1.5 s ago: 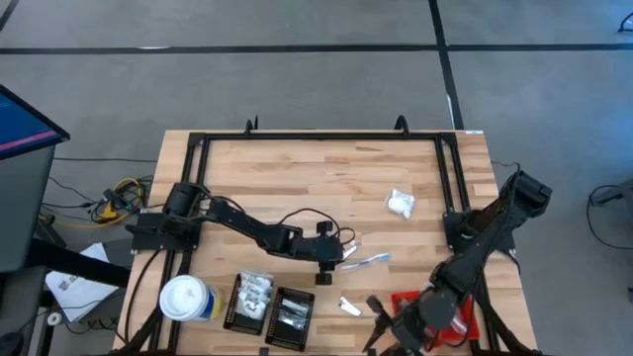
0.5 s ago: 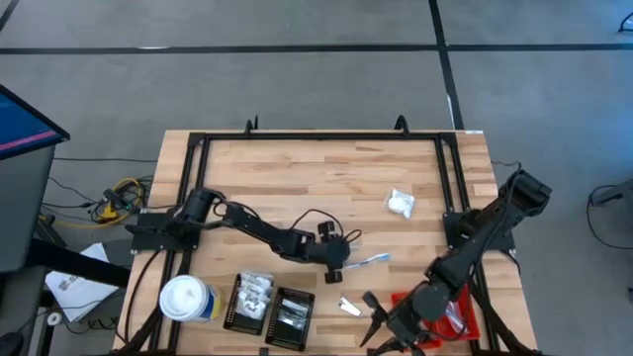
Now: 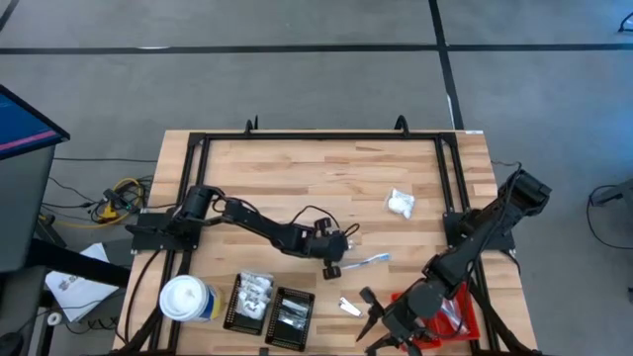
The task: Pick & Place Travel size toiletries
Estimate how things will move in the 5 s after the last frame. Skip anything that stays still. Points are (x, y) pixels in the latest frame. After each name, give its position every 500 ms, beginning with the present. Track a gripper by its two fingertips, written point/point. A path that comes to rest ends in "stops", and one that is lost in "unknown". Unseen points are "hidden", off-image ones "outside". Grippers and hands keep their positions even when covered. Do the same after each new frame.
small white toothpaste tube: (345, 251) hidden hidden hidden hidden (295, 302) stops
robot's left gripper: (340, 246)/(340, 248) (328, 247)/(328, 250) (288, 289)/(288, 291) (294, 309)/(294, 312) (296, 299)/(296, 302) (297, 293)/(296, 301) (296, 295)/(295, 303) (295, 298)/(294, 306) (297, 295)/(296, 304) (292, 302)/(291, 311) (296, 298)/(295, 307)
robot's right gripper: (364, 352)/(357, 342) (365, 351)/(357, 342) (359, 344)/(352, 334) (356, 341)/(349, 331) (357, 343)/(351, 333) (358, 343)/(351, 333) (358, 343)/(351, 333) (358, 342)/(351, 333) (356, 337)/(350, 327) (345, 311)/(343, 301) (361, 296)/(359, 287)

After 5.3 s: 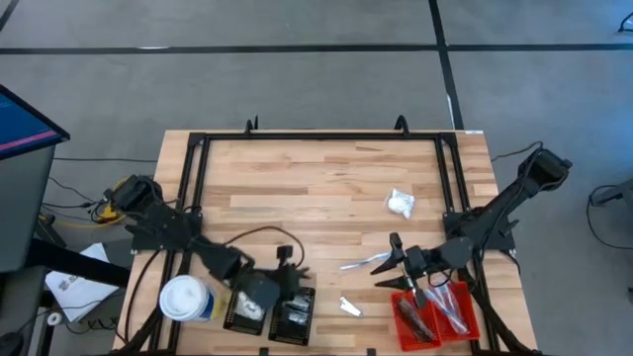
robot's left gripper: (310, 280)/(310, 289) (327, 241)/(328, 249) (335, 246)/(333, 254) (284, 234)/(280, 242) (275, 229)/(272, 237) (271, 236)/(268, 244) stops
robot's right gripper: (374, 284)/(371, 274) (373, 242)/(371, 233) (383, 175)/(386, 170) (375, 200)/(379, 196) (394, 215)/(394, 214) (402, 228)/(407, 218) (403, 217)/(410, 203) (404, 212)/(411, 199) (402, 213)/(409, 199) (404, 209)/(406, 207) (402, 210)/(402, 210)

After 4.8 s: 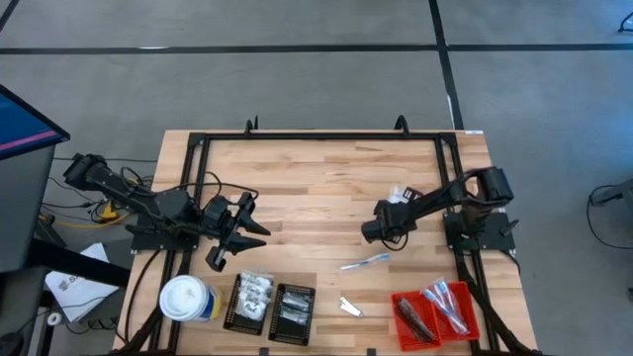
bag of white cotton balls: (398, 200) (379, 221) (360, 242) (343, 264) (329, 286) (318, 305) stops
robot's left gripper: (271, 235)/(267, 243) (271, 235)/(267, 243) (274, 237)/(271, 246) (264, 281)/(257, 289) (287, 247)/(283, 256) (287, 270)/(280, 282) (305, 263)/(296, 277) (318, 271)/(307, 285) (315, 289)/(303, 302) (315, 296)/(302, 309) (314, 301)/(310, 306)
robot's right gripper: (405, 209)/(405, 209) (385, 215)/(385, 215) (365, 243)/(365, 243) (352, 271)/(352, 271) (334, 292)/(334, 292) (324, 313)/(324, 313) (326, 316)/(326, 316) (326, 315)/(326, 315) (326, 315)/(326, 315) (325, 313)/(325, 313) (324, 310)/(324, 310)

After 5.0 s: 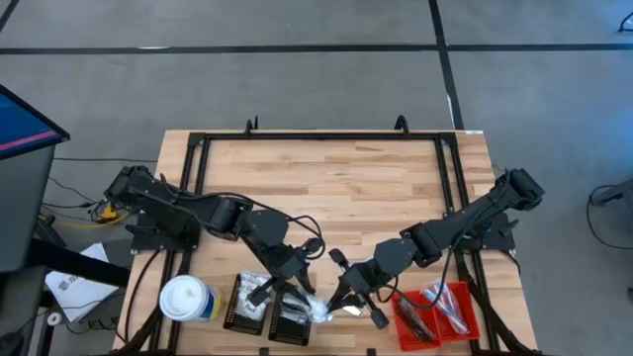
bag of white cotton balls: (315, 308) (295, 314) (271, 315) (253, 312) stops
robot's left gripper: (314, 301)/(310, 306) (299, 309)/(298, 310) (265, 321)/(264, 321) (245, 308)/(245, 309) (245, 313)/(245, 313) (250, 305)/(249, 312) (250, 296)/(247, 314) (241, 327)/(241, 327) (251, 318)/(251, 318) (247, 313)/(247, 313) (249, 312)/(249, 312)
robot's right gripper: (324, 310)/(324, 310) (328, 318)/(325, 313) (339, 336)/(322, 311) (338, 335)/(322, 309) (338, 334)/(321, 308) (337, 334)/(321, 308) (336, 331)/(320, 305) stops

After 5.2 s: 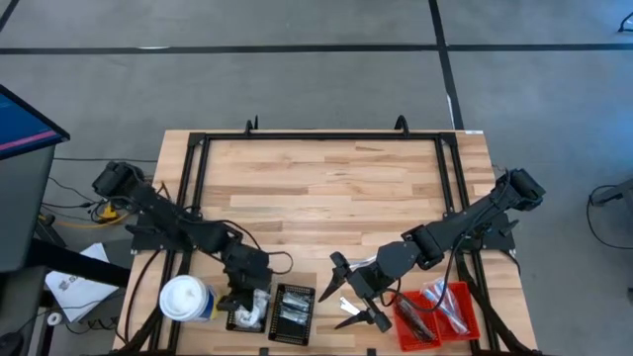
robot's left gripper: (250, 312)/(250, 312) (273, 286)/(273, 286) (274, 284)/(274, 284) (272, 292)/(272, 292) (271, 293)/(271, 293) (267, 299)/(267, 299) (273, 275)/(273, 275) (259, 271)/(259, 271) (258, 278)/(258, 278) (282, 268)/(282, 268) (283, 281)/(283, 281)

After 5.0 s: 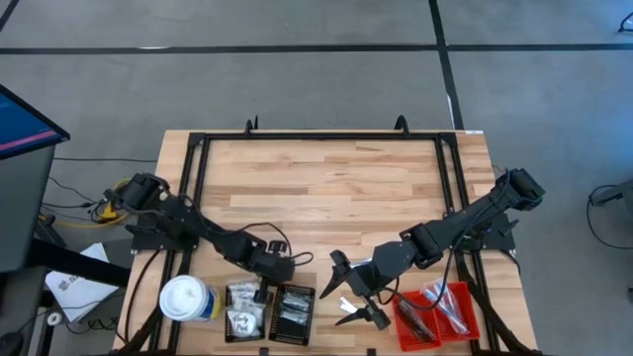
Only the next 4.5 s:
robot's left gripper: (283, 281)/(283, 281) (282, 285)/(282, 285) (262, 268)/(262, 268) (255, 277)/(255, 277) (266, 278)/(266, 278) (309, 294)/(309, 294) (319, 315)/(319, 315) (315, 321)/(315, 321) (320, 318)/(320, 318) (315, 314)/(315, 314)
robot's right gripper: (335, 325)/(321, 300) (335, 325)/(321, 300) (336, 325)/(321, 300) (336, 325)/(321, 300) (335, 324)/(321, 299) (343, 325)/(330, 301) (360, 339)/(345, 315) (358, 336)/(343, 312) stops

